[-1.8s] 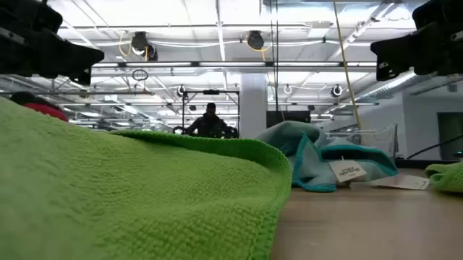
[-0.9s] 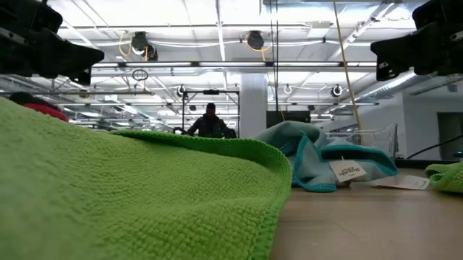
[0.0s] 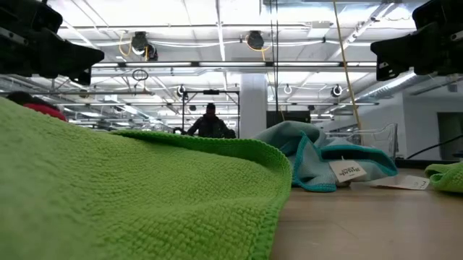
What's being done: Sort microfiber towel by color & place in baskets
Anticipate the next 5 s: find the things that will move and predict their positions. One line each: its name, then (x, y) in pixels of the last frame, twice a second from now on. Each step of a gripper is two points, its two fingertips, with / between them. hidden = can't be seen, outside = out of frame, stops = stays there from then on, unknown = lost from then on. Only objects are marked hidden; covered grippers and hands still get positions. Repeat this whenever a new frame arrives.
robot's left gripper: (104, 56)/(102, 55) (104, 56)/(102, 55) (104, 56)/(102, 55) (104, 56)/(102, 55) (104, 56)/(102, 55) (104, 56)/(102, 55) (104, 55)/(103, 54) (104, 57)/(103, 56) (103, 29)/(101, 28) outside (177, 44)/(174, 42)
robot's right gripper: (373, 61)/(373, 61) (373, 61)/(373, 61) (373, 61)/(373, 61) (372, 46)/(372, 46) (370, 35)/(370, 35) (362, 1)/(362, 1) outside outside (327, 3)/(327, 3) (322, 18)/(322, 18) (322, 59)/(322, 59)

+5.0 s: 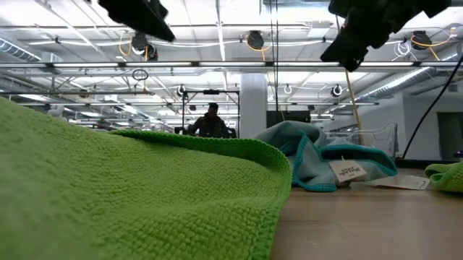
green microfiber towel: hidden hidden hidden hidden hidden (230, 110) (222, 99) (214, 87) (208, 83) (202, 81) (194, 81)
robot's left gripper: (177, 44)/(174, 42) (226, 122)/(221, 130) (241, 156)/(236, 167) (248, 168)/(246, 171) (249, 116)/(249, 116) (225, 45)/(225, 45) (222, 31)/(222, 31) outside outside outside outside
robot's right gripper: (322, 59)/(322, 59) (333, 84)/(333, 84) (337, 90)/(337, 90) (332, 77)/(332, 77) (331, 83)/(331, 83) (313, 63)/(312, 67) (261, 43)/(266, 51) (260, 53)/(268, 57) (252, 42)/(257, 55) (237, 2)/(250, 17) (220, 33)/(235, 48)

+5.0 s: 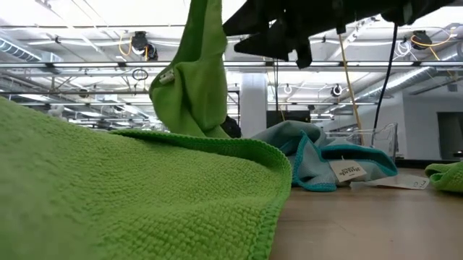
green microfiber towel: (194, 81) (192, 83) (197, 81) (201, 77) (205, 73) (199, 75) (180, 85) (178, 91) (181, 97) (185, 104) (185, 105)
robot's left gripper: outside outside outside outside outside outside outside outside (202, 23)/(202, 22) (211, 29)/(211, 29) (211, 32)/(211, 31)
robot's right gripper: (220, 33)/(235, 48) (213, 45)/(227, 61) (227, 12)/(240, 33) (208, 34)/(223, 51) (212, 81)/(226, 89) (250, 80)/(258, 84) (254, 79)/(258, 88) outside (203, 16)/(220, 12) (206, 20)/(221, 13) (221, 24)/(225, 21)

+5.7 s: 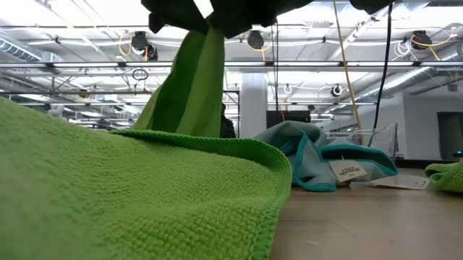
green microfiber towel: (184, 105) (189, 107) (194, 109) (199, 110) (200, 114) (201, 117) (201, 117) (195, 109) (185, 94) (197, 81) (209, 75)
robot's left gripper: (210, 32)/(210, 32) (205, 30)/(206, 28) (183, 91)/(193, 89) (150, 106)/(157, 110) (138, 121)/(146, 124) (122, 131)/(127, 133) (119, 132)/(121, 133) (129, 107)/(129, 107) (138, 48)/(138, 48) (161, 10)/(161, 10) (165, 5)/(165, 5)
robot's right gripper: (212, 23)/(216, 22) (217, 16)/(217, 16) (221, 30)/(221, 30) (234, 47)/(234, 47) (236, 56)/(236, 56) (238, 61)/(238, 61) (238, 61)/(238, 61) (238, 48)/(238, 48) (237, 33)/(237, 33) (248, 2)/(248, 2) (265, 2)/(265, 2)

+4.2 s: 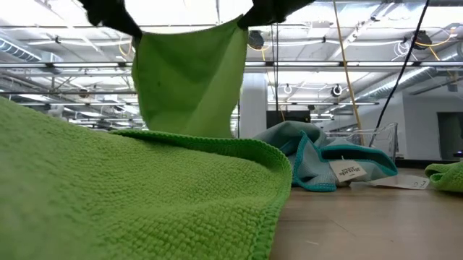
green microfiber towel: (190, 85) (202, 79) (215, 75) (229, 78) (219, 79) (210, 82) (211, 74) (210, 67) (202, 65) (196, 64) (202, 81)
robot's left gripper: (147, 37)/(147, 37) (168, 1)/(168, 1) outside (192, 10)/(192, 10) outside outside (109, 3)/(109, 3) outside (19, 14)/(19, 14) outside (32, 17)/(32, 17)
robot's right gripper: (238, 23)/(238, 23) outside outside (264, 6)/(264, 6) (264, 5)/(264, 5) (285, 33)/(285, 33) (317, 17)/(317, 17) outside (381, 12)/(381, 12) outside (347, 37)/(347, 37)

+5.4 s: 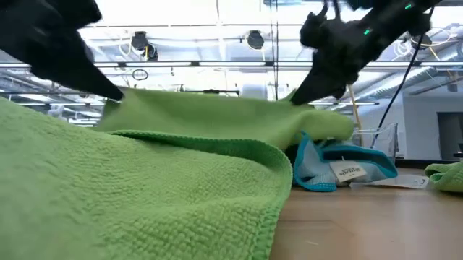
green microfiber towel: (221, 123) (231, 132) (235, 144) stops
robot's left gripper: (126, 99)/(126, 99) (140, 125)/(140, 125) (141, 126)/(142, 127) (136, 109)/(138, 106) (108, 108)/(100, 103) (86, 140)/(53, 144) (116, 120)/(93, 132) (131, 108)/(117, 110) (113, 92)/(87, 82) (99, 74)/(69, 64) (73, 100)/(54, 82)
robot's right gripper: (291, 105)/(291, 105) (285, 115)/(285, 115) (283, 114)/(286, 117) (290, 107)/(290, 114) (305, 91)/(306, 100) (310, 52)/(310, 67) (281, 73)/(286, 79) (260, 63)/(267, 63) (258, 70)/(266, 77) (255, 52)/(262, 68) (251, 40)/(259, 54)

